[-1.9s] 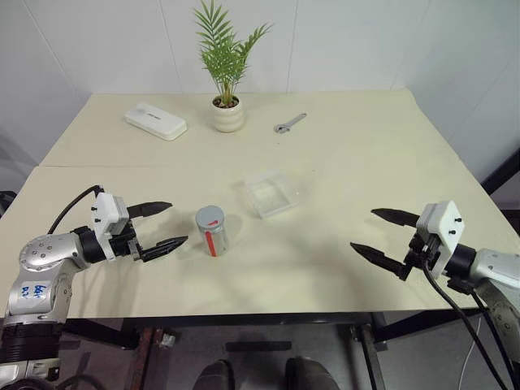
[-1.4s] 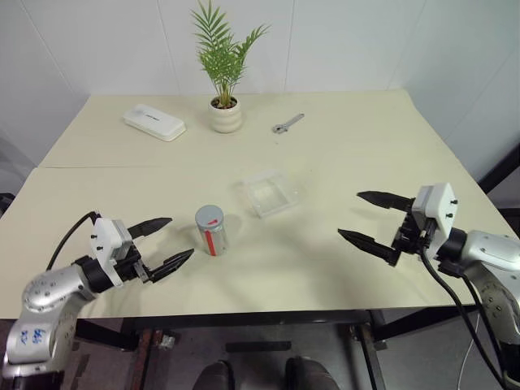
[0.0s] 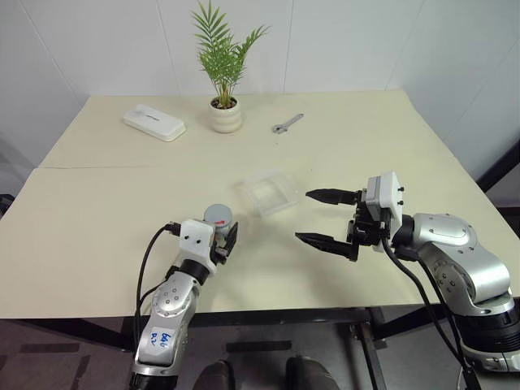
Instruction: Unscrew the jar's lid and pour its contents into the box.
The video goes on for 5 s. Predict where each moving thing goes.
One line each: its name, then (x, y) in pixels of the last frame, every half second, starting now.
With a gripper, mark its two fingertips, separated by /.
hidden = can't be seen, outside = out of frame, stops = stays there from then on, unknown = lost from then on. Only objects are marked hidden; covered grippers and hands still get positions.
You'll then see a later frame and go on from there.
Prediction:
silver jar with red stripe: (220, 232) (221, 224) (224, 223) (227, 226) (231, 223) (232, 228) (221, 229) (221, 224) (219, 220) (217, 224) (220, 227)
gray lid with red mark: (218, 216) (217, 206) (220, 205) (223, 207) (226, 203) (228, 207) (216, 208) (216, 203) (215, 200) (212, 204) (216, 206)
left gripper: (208, 217)/(238, 222) (217, 209)/(239, 222) (223, 209)/(241, 228) (226, 211)/(244, 229) (234, 208)/(250, 226) (238, 214)/(252, 234) (228, 214)/(241, 235) (228, 210)/(241, 229) (226, 206)/(241, 225) (224, 209)/(239, 229) (227, 212)/(241, 232)
right gripper: (305, 193)/(295, 234) (260, 181)/(246, 219) (231, 182)/(214, 218) (218, 188)/(204, 215) (215, 185)/(208, 210) (213, 190)/(215, 219) (223, 154)/(226, 197) (202, 173)/(197, 214) (214, 173)/(209, 213) (254, 162)/(249, 198) (201, 176)/(196, 219)

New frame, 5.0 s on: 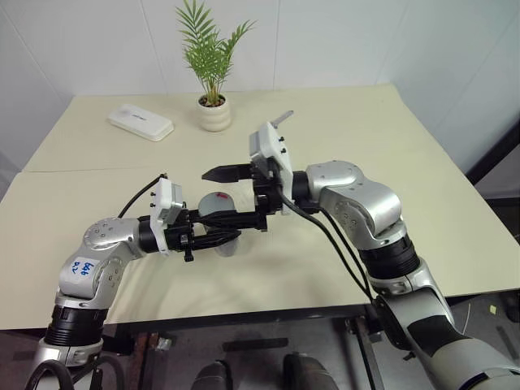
silver jar with red stripe: (220, 227) (221, 226) (219, 225) (217, 226) (218, 227) (217, 227) (211, 228) (207, 218) (206, 197) (219, 149) (243, 140)
gray lid with red mark: (216, 206) (217, 205) (215, 205) (213, 206) (213, 207) (214, 207) (292, 160) (340, 193) (332, 206) (340, 208) (343, 208)
left gripper: (227, 212)/(241, 232) (228, 211)/(242, 232) (226, 211)/(240, 231) (225, 211)/(238, 232) (225, 213)/(238, 233) (224, 212)/(238, 233) (218, 215)/(232, 234) (213, 205)/(227, 223) (213, 184)/(227, 201) (216, 136)/(232, 156) (247, 131)/(260, 138)
right gripper: (201, 176)/(196, 219) (206, 180)/(199, 219) (228, 174)/(223, 211) (235, 172)/(232, 209) (214, 184)/(211, 222) (204, 190)/(201, 219) (288, 149)/(277, 163) (340, 185)/(327, 195) (345, 176)/(323, 194) (323, 181)/(307, 206) (326, 185)/(309, 208)

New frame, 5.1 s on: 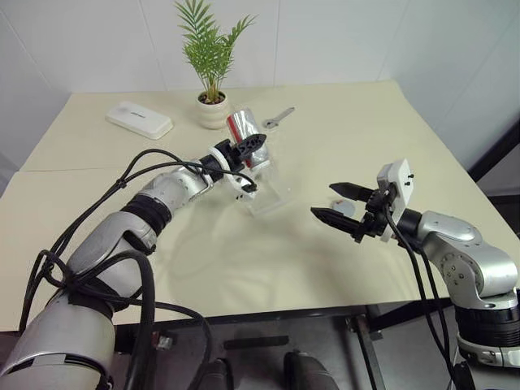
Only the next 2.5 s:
silver jar with red stripe: (249, 141) (249, 136) (181, 148) (111, 179) (97, 197) (93, 200)
gray lid with red mark: (344, 208) (344, 208) (340, 207) (334, 204) stops
left gripper: (254, 132)/(267, 136) (255, 127)/(268, 130) (171, 134)/(192, 150) (99, 172)/(123, 170) (87, 194)/(111, 192) (82, 214)/(117, 219)
right gripper: (328, 185)/(310, 208) (329, 189)/(311, 213) (323, 190)/(307, 215) (321, 178)/(305, 207) (316, 174)/(301, 205) (312, 175)/(304, 214)

